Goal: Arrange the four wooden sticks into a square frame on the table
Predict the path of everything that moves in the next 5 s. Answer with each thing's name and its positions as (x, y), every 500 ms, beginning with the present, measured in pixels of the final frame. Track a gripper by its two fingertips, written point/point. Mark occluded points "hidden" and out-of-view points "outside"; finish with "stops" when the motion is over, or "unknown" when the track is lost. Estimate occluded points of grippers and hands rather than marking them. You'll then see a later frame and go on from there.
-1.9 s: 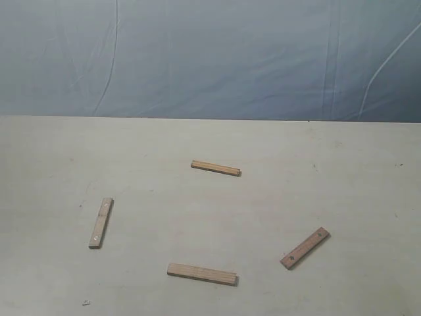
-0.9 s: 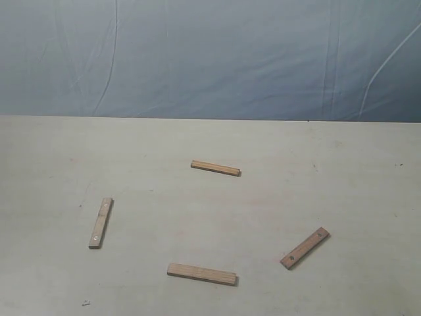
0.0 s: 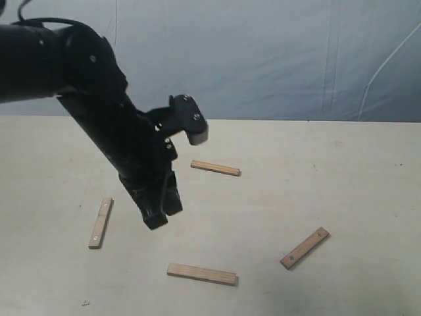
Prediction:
light wooden stick with two round insets: (101, 223) (101, 223) (101, 223) (101, 223) (101, 223) (101, 223) (106, 224) hidden (159, 185) (164, 201) (166, 207)
plain pale wooden stick: (202, 274) (202, 274) (202, 274) (172, 219) (138, 220) (127, 225) (125, 236) (136, 223) hidden hidden (146, 227)
robot's left gripper: (175, 204)/(177, 214) (215, 256)/(204, 292) (215, 262)/(210, 294) (181, 217)/(179, 231) (144, 211)/(144, 223) (134, 220)/(133, 232) (135, 232)/(134, 244) (146, 220)/(140, 232) (155, 218)/(141, 222) (154, 232)/(140, 233) (173, 208)/(135, 216)

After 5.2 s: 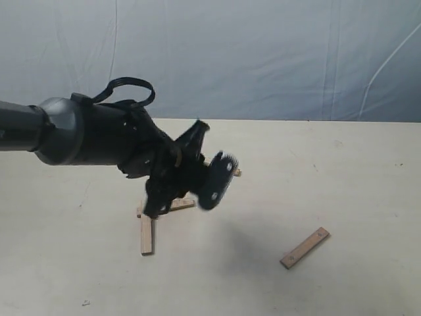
robot's left gripper: (197, 172)/(185, 190) (186, 137)/(201, 143) (202, 152)/(208, 171) (222, 156)/(224, 180) (233, 154)/(235, 180) (230, 166)/(234, 182) (230, 177)/(230, 178) (221, 174)/(229, 192) (219, 169)/(227, 187) (212, 155)/(218, 171) (196, 148)/(201, 166)

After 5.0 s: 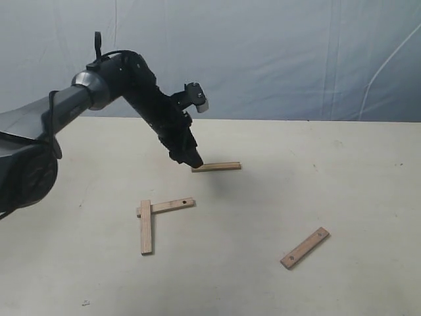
plain orange-tinted wooden stick: (216, 167) (216, 167) (216, 167) (215, 165) (206, 151) (184, 149) (169, 165) (180, 209) (183, 207) (186, 215) (187, 221)
robot's left gripper: (196, 148)/(201, 166) (204, 159)/(206, 178) (198, 153)/(205, 175) (205, 167)/(208, 176) (197, 160)/(202, 165) (174, 149)/(184, 152) (161, 162)/(174, 163) (176, 218)/(190, 218) (176, 213)/(190, 210) (179, 228)/(192, 225) (183, 226)/(195, 223)

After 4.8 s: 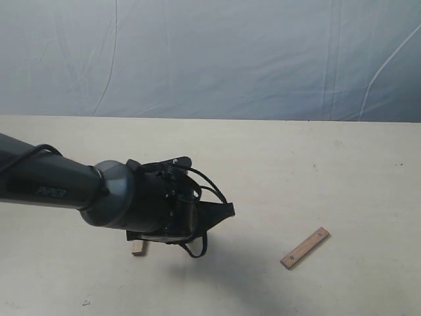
light wooden stick with two round insets: hidden hidden (166, 207) (166, 207) (166, 207) (168, 205) (172, 201) stops
plain pale wooden stick: (141, 228) (142, 227) (142, 227) (142, 227) (143, 227) (147, 226) (154, 222) stops
plain orange-tinted wooden stick: (187, 221) (187, 221) (187, 221) (187, 221) (188, 220) (191, 218) (197, 211) stops
robot's left gripper: (182, 227)/(195, 224) (172, 227)/(206, 219) (145, 182)/(145, 182) (116, 213)/(125, 213) (127, 226)/(156, 225) (149, 230)/(161, 227) (144, 196)/(173, 190) (61, 134)/(62, 134) outside outside outside
robot's right gripper: outside outside outside outside outside outside outside outside outside outside (339, 101)/(339, 101)

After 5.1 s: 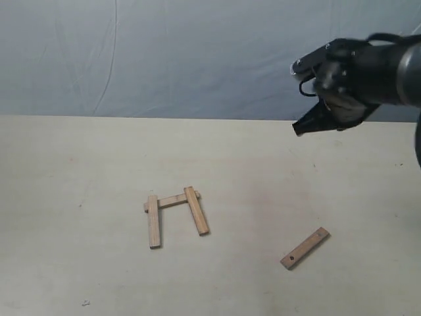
light wooden stick with two round insets: (172, 201) (170, 203) (168, 205) (220, 177) (261, 189) (269, 210) (270, 210) (262, 207) (233, 200) (225, 192) (220, 196)
plain pale wooden stick: (154, 222) (153, 224) (153, 225) (214, 199) (264, 214) (274, 237) (270, 237) (257, 231) (225, 223) (209, 212) (202, 215)
plain orange-tinted wooden stick: (197, 211) (197, 211) (198, 211) (258, 180) (300, 186) (305, 204) (305, 208) (298, 210) (271, 208) (258, 203) (250, 210)
darker wooden stick with two round insets: (305, 248) (305, 248) (305, 248) (305, 248) (305, 248) (305, 248) (300, 247) (284, 245) (251, 240) (233, 232) (225, 237)
robot's left gripper: outside outside outside outside outside outside outside outside (96, 215)/(96, 215) (174, 234)/(174, 234) (195, 240)/(195, 240)
robot's right gripper: (345, 122)/(345, 122) (195, 192)/(217, 183) (184, 218)/(203, 208) (224, 179)/(234, 174) (306, 201)/(313, 192) (297, 212)/(302, 203) (297, 216)/(303, 207) (290, 215)/(299, 209) (255, 211)/(265, 205) (249, 207)/(260, 204) (237, 211)/(248, 207)

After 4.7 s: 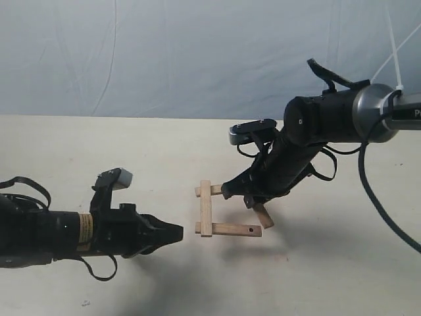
light wooden stick with two round insets: (224, 189) (218, 200) (212, 205) (212, 194) (213, 182) (215, 182) (218, 185) (219, 189) stops
plain pale wooden stick: (206, 208) (200, 219) (196, 226) (202, 217) (209, 207) (210, 205) (208, 205) (208, 207) stops
plain orange-tinted wooden stick: (255, 202) (248, 214) (240, 220) (238, 206) (237, 190) (237, 189) (237, 193) (238, 196) stops
darker wooden stick with two round insets: (228, 230) (223, 240) (219, 246) (226, 233) (235, 218) (235, 216) (233, 219) stops
robot's left gripper: (183, 237)/(184, 237) (194, 241)/(194, 241) (192, 240)/(192, 240) (199, 245)/(199, 245) (149, 212)/(149, 212) (125, 232)/(125, 232) (114, 228)/(114, 228) (115, 228)/(115, 228) (116, 228)/(116, 228) (113, 229)/(114, 229) (111, 228)/(111, 228)
robot's right gripper: (245, 206)/(256, 203) (237, 219)/(249, 216) (229, 221)/(241, 219) (222, 219)/(234, 217) (232, 194)/(243, 192) (217, 191)/(228, 191) (213, 196)/(238, 194) (230, 204)/(249, 200) (224, 198)/(254, 192) (299, 167)/(299, 167) outside

